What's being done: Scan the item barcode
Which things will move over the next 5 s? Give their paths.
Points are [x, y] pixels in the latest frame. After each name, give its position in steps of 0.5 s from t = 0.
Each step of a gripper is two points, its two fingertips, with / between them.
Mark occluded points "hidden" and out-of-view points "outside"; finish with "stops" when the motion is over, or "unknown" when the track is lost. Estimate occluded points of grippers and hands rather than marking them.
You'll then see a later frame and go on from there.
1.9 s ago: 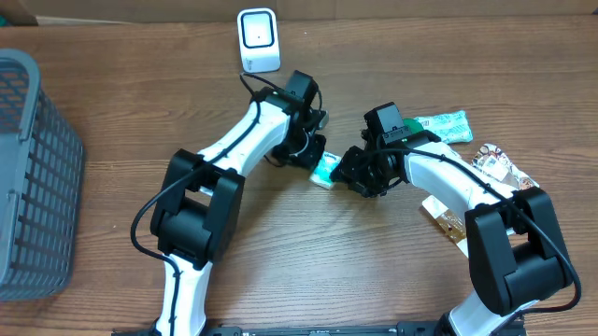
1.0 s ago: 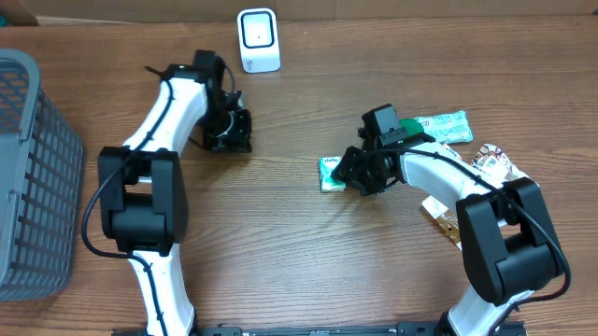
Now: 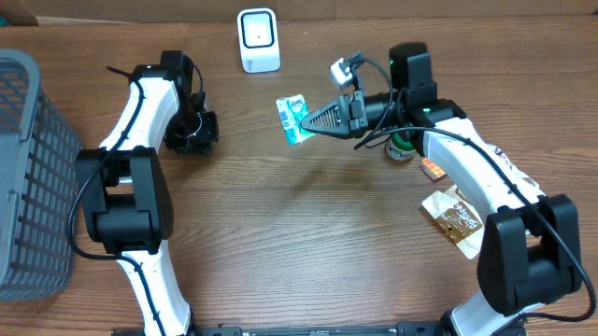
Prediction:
small teal tissue pack: [295, 119] [293, 111] [290, 106] [289, 121] [291, 68] [285, 26] [275, 22] [265, 18] hidden [474, 38] [462, 71]
robot's left gripper: [207, 151]/[211, 150] [188, 154]/[228, 147] stops
robot's right gripper: [304, 125]/[304, 125] [305, 108]/[305, 108] [300, 112]/[300, 112] [293, 127]/[293, 127] [316, 80]/[317, 80] outside [277, 25]/[277, 25] [273, 25]/[273, 25] outside [446, 33]/[446, 33] [484, 99]/[484, 99]

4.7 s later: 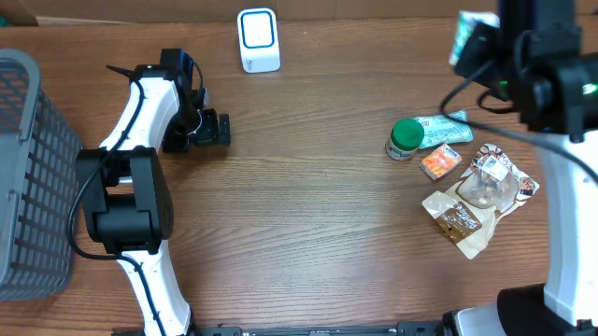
small teal tissue pack: [474, 38] [454, 93] [435, 147] stops
robot's left gripper: [189, 150]/[228, 143] [189, 150]/[228, 143] [189, 150]/[228, 143] [189, 150]/[228, 143] [189, 150]/[228, 143] [188, 150]/[228, 143] [188, 149]/[228, 142] [188, 149]/[228, 142] [188, 149]/[228, 142] [188, 149]/[228, 142] [235, 112]/[281, 119]
robot's right gripper: [487, 63]/[487, 63] [459, 121]/[463, 123] [425, 115]/[465, 140] [477, 135]/[525, 151] [513, 156]/[569, 174] [480, 111]/[529, 123] [451, 164]/[493, 167] [438, 183]/[477, 187] stops

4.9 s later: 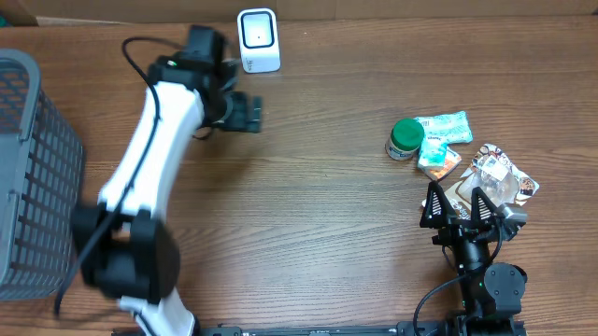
robot's left gripper: [215, 120]/[260, 122] [219, 79]/[273, 91] [176, 165]/[226, 171] [174, 198]/[223, 201] [171, 195]/[220, 199] stops

